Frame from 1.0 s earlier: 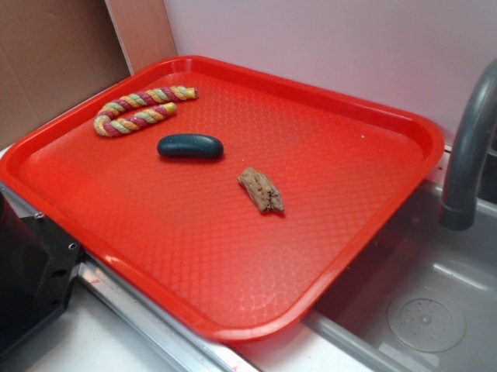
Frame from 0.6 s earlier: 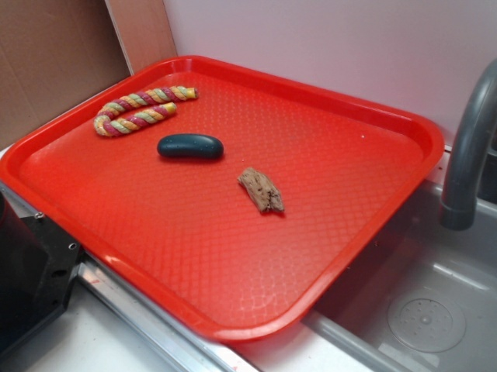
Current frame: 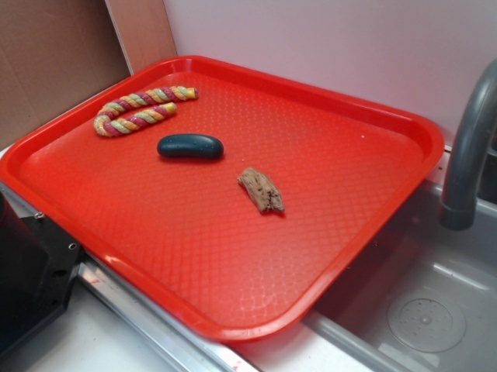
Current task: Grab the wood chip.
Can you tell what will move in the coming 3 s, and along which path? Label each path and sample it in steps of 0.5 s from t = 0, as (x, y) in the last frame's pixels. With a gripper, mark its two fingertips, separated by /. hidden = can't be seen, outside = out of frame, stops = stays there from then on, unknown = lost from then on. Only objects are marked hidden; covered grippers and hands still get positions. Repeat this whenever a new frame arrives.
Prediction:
brown wood chip: (262, 191) (262, 191) (262, 191) (265, 191) (270, 192) (275, 192) (227, 135)
robot's right gripper: (12, 0)/outside (67, 44)/(149, 28) (173, 126)/(247, 107) (229, 185)/(295, 174) (248, 196)/(302, 188) (256, 195)/(292, 189) (215, 134)/(252, 135)

